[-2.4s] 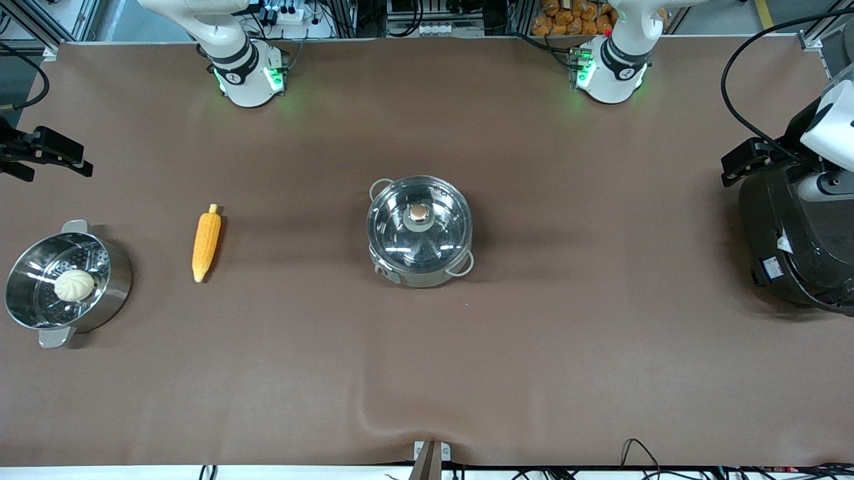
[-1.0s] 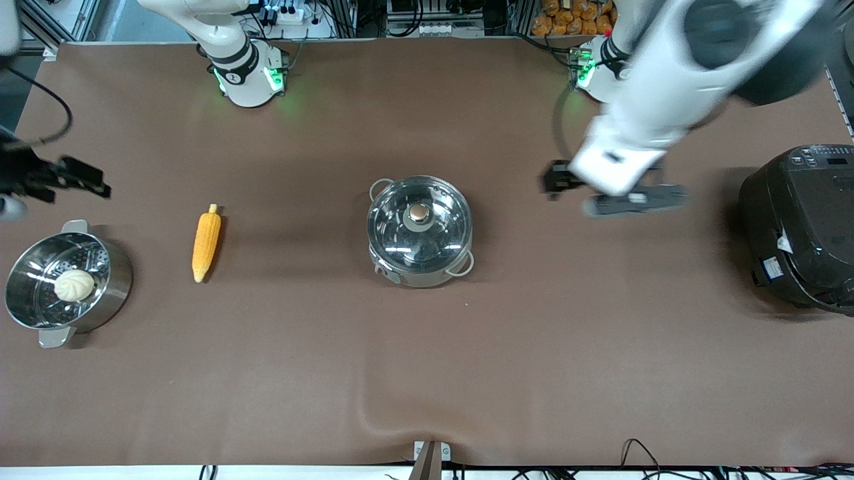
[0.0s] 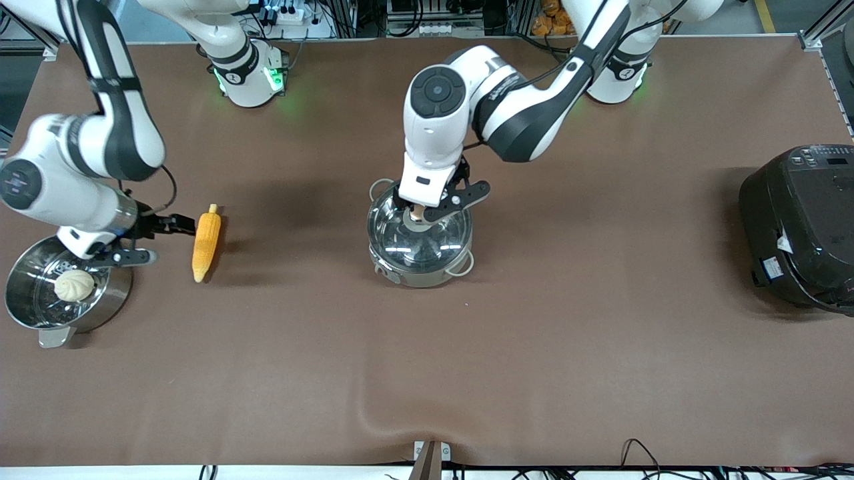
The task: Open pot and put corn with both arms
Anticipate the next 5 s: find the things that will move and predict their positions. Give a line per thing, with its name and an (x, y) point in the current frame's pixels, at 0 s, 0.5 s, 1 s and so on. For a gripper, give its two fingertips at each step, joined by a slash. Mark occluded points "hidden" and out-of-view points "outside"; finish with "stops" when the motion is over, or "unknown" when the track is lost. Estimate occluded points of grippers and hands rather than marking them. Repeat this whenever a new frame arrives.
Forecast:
yellow corn cob: (205, 243) (205, 243) (206, 242) (203, 242) (190, 251) (212, 259) (238, 257) (264, 246) (347, 229) (414, 221) (426, 228)
glass pot lid with knob: (419, 223) (419, 223) (419, 223) (419, 223) (419, 223) (419, 223) (419, 223) (425, 218) (487, 210) (564, 203) (627, 205)
robot's left gripper: (411, 208)/(448, 189) (402, 225)/(438, 207) (403, 231)/(438, 213) (403, 228)/(434, 212) (405, 227)/(432, 214) (410, 225)/(429, 215) (411, 225)/(428, 215) (413, 216)/(433, 207) (480, 201)/(504, 193) (565, 202)/(592, 197) (624, 203)/(652, 201)
robot's right gripper: (154, 235)/(192, 232) (183, 245)/(216, 243) (190, 237)/(214, 236) (199, 234)/(213, 233) (180, 239)/(192, 238) (208, 252)/(221, 249) (241, 247)/(254, 245) (255, 237)/(268, 235) (343, 207)/(357, 206) (415, 203)/(428, 203) (404, 207)/(441, 208)

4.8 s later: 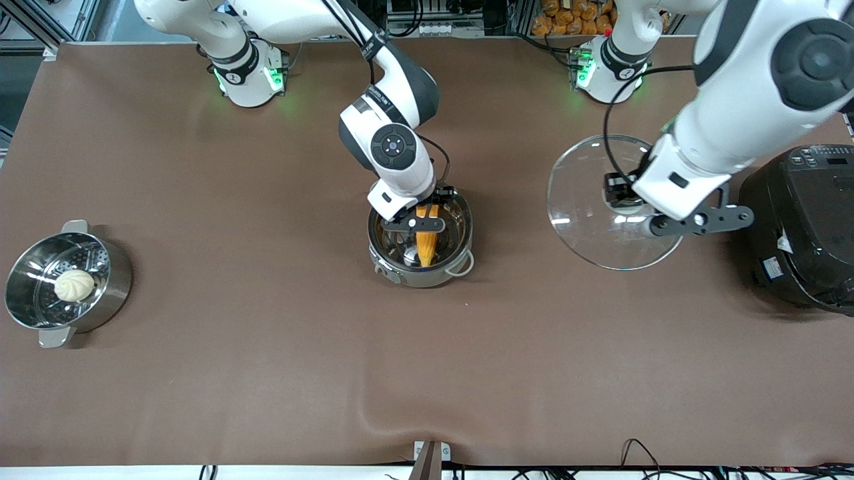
glass pot lid with knob: (618, 203) (642, 208) (653, 215) (665, 222) (658, 230) (631, 238) (621, 241) stops
robot's left gripper: (614, 202)/(641, 199) (639, 210)/(666, 209) (642, 213)/(668, 213) (663, 220)/(687, 219) (659, 230)/(679, 227) (629, 237)/(648, 235) (615, 245)/(637, 243) (639, 251)/(681, 247) (671, 240)/(721, 236) (700, 221)/(755, 215) (709, 203)/(766, 197)
robot's right gripper: (412, 204)/(441, 204) (352, 218)/(394, 220) (210, 248)/(254, 246) (121, 203)/(166, 206) (63, 198)/(108, 203) (44, 198)/(94, 204) (46, 199)/(99, 201) (47, 197)/(100, 198) (46, 193)/(98, 197) stops

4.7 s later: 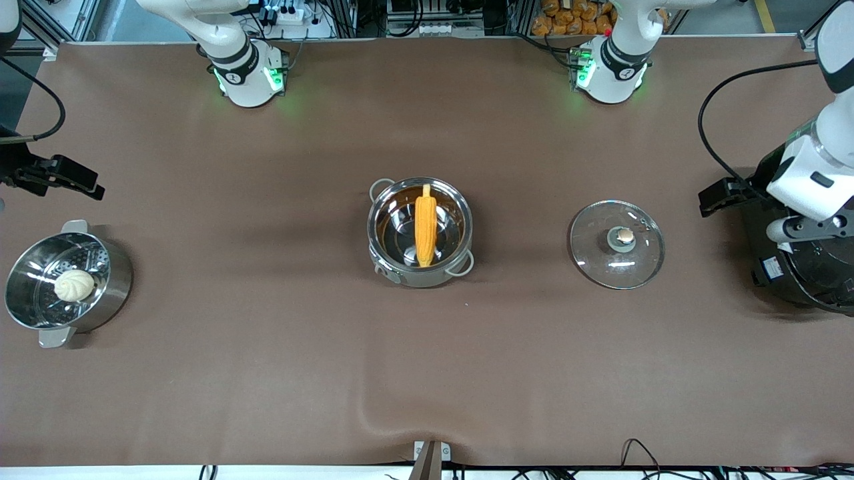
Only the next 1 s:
robot's left gripper: (704, 213)/(759, 207) (715, 198)/(772, 192) (723, 180)/(780, 174)

